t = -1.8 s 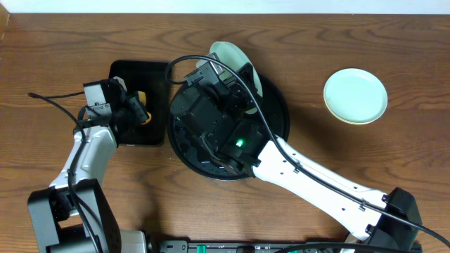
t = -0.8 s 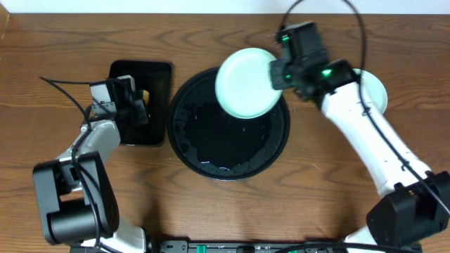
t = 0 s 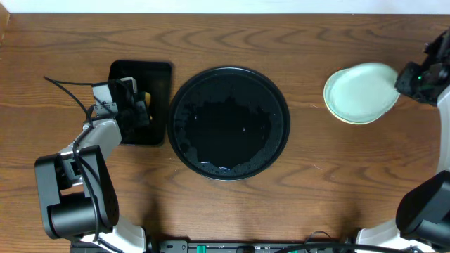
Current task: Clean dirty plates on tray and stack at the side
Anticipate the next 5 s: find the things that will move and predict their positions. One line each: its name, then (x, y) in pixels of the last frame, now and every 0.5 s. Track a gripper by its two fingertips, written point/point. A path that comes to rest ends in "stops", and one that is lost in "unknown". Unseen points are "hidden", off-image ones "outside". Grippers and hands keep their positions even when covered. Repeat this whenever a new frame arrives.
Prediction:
pale green plate: (365, 92) (356, 95) stops
robot's left gripper: (138, 106)/(146, 105) (128, 98)/(152, 97) stops
robot's right gripper: (402, 83)/(412, 88) (360, 76)/(386, 86) (304, 87)/(332, 87) (294, 90)/(323, 88) (312, 75)/(348, 67) (372, 117)/(444, 87) (347, 148)/(404, 132) (323, 145)/(365, 133) (316, 152)/(354, 139) stops

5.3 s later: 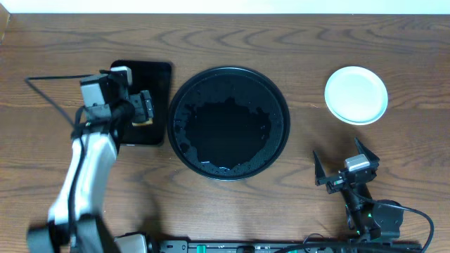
robot's left gripper: (124, 94)/(152, 94) (127, 85)/(166, 96) (126, 126)/(165, 136) (110, 132)/(154, 143) (113, 135)/(153, 142) (129, 138)/(163, 141) (135, 144)/(167, 146) stops

